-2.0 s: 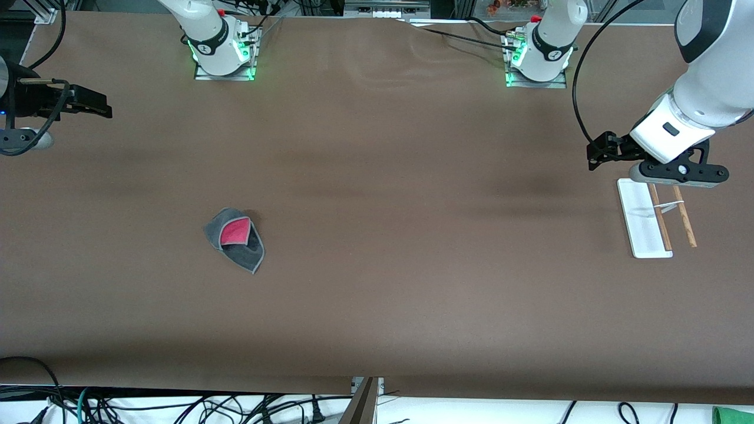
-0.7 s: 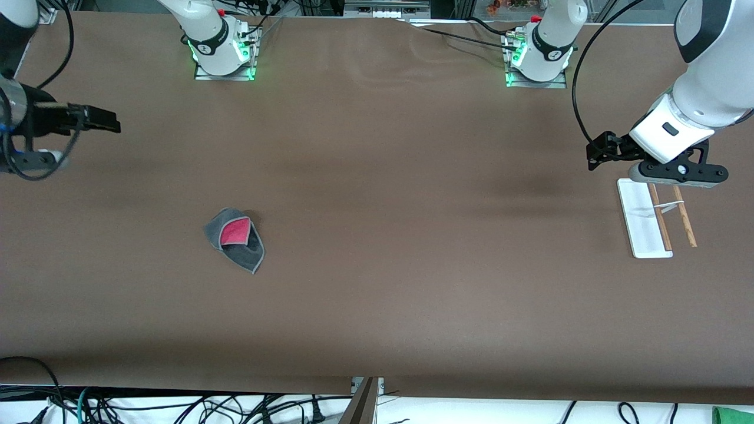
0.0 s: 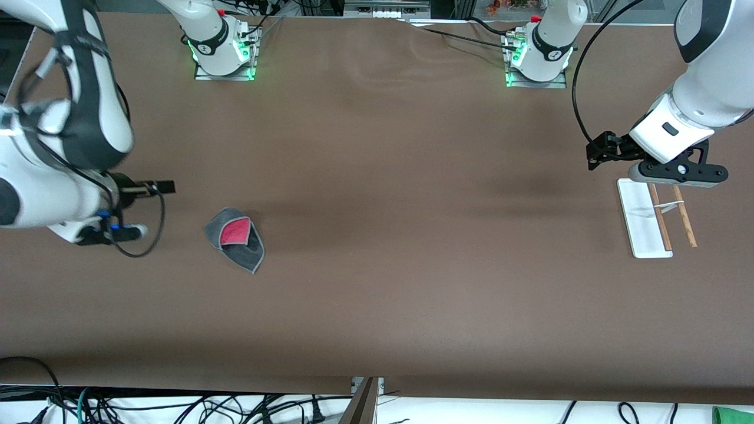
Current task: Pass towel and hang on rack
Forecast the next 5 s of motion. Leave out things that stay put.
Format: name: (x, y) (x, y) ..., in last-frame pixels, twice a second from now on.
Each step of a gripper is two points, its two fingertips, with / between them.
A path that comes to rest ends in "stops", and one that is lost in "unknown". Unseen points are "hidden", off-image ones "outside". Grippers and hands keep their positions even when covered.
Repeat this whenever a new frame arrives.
grey and pink towel: (237, 239) (237, 239) (237, 239) (237, 239) (239, 240) (244, 242) (249, 244) (295, 224) (343, 203) (374, 188) (400, 174)
robot's left gripper: (591, 166)/(636, 170) (591, 166)/(636, 170) (591, 166)/(636, 170) (591, 166)/(636, 170) (591, 166)/(636, 170) (591, 166)/(636, 170) (591, 166)/(636, 170) (590, 165)/(635, 169) (570, 163)/(612, 170) (523, 157)/(553, 176) (492, 159)/(505, 190)
robot's right gripper: (133, 190)/(170, 187) (177, 223)/(211, 217) (190, 237)/(222, 232) (195, 240)/(226, 234) (205, 237)/(216, 235) (207, 234)/(207, 234) (232, 223)/(232, 222) (277, 207)/(277, 206) (336, 177)/(337, 176) (381, 158)/(382, 157) (407, 149)/(407, 148)

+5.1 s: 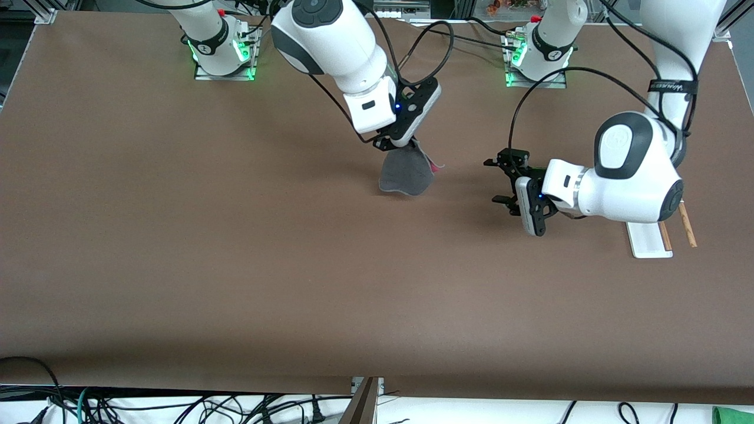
grey and pink towel: (406, 171) (415, 168) (415, 169) (419, 165) (419, 166) (418, 169) (413, 178) (416, 175) (415, 175) (419, 181) (427, 191)
robot's left gripper: (486, 163)/(494, 196) (462, 154)/(460, 190) (448, 147)/(444, 180) (445, 142)/(442, 174) (452, 141)/(448, 173) (456, 129)/(451, 160) (449, 132)/(446, 161) (438, 141)/(437, 169) (432, 154)/(432, 155) stops
robot's right gripper: (411, 145)/(412, 145) (421, 142)/(421, 142) (425, 141)/(425, 140) (428, 139)/(429, 138) (429, 139)/(430, 139) (429, 140)/(429, 140) (423, 148)/(424, 147) (423, 149)/(424, 148) (423, 149)/(424, 149) (423, 150)/(424, 149) (419, 156)/(427, 144)

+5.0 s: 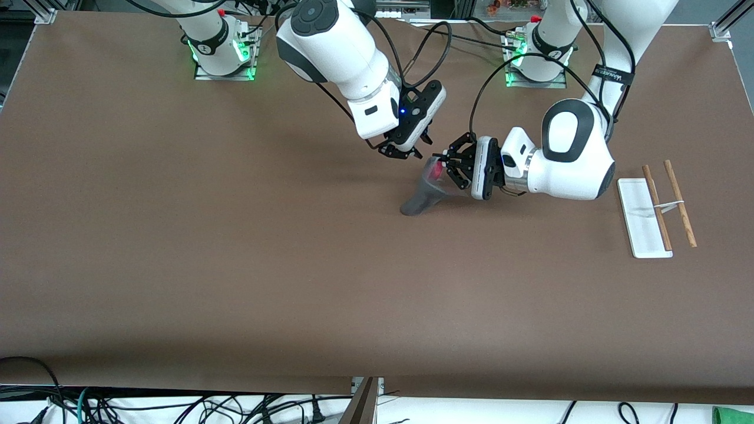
grey and pink towel: (426, 191) (429, 188) (539, 219) (628, 208) (669, 202) (669, 202) (666, 202) (660, 203) stops
robot's left gripper: (434, 156)/(434, 157) (448, 165)/(448, 166) (565, 187)/(565, 187) (686, 178)/(686, 178) (732, 173)/(732, 173) (724, 184)/(724, 185) (713, 187)/(715, 193) (750, 186)/outside outside (741, 202)/outside (673, 191)/(715, 211)
robot's right gripper: (419, 156)/(427, 144) (406, 167)/(430, 132) (334, 186)/(365, 158) (171, 187)/(216, 173) (60, 152)/(112, 150) (44, 114)/(95, 116) (43, 112)/(92, 110) (43, 111)/(92, 109) (44, 113)/(93, 111) stops

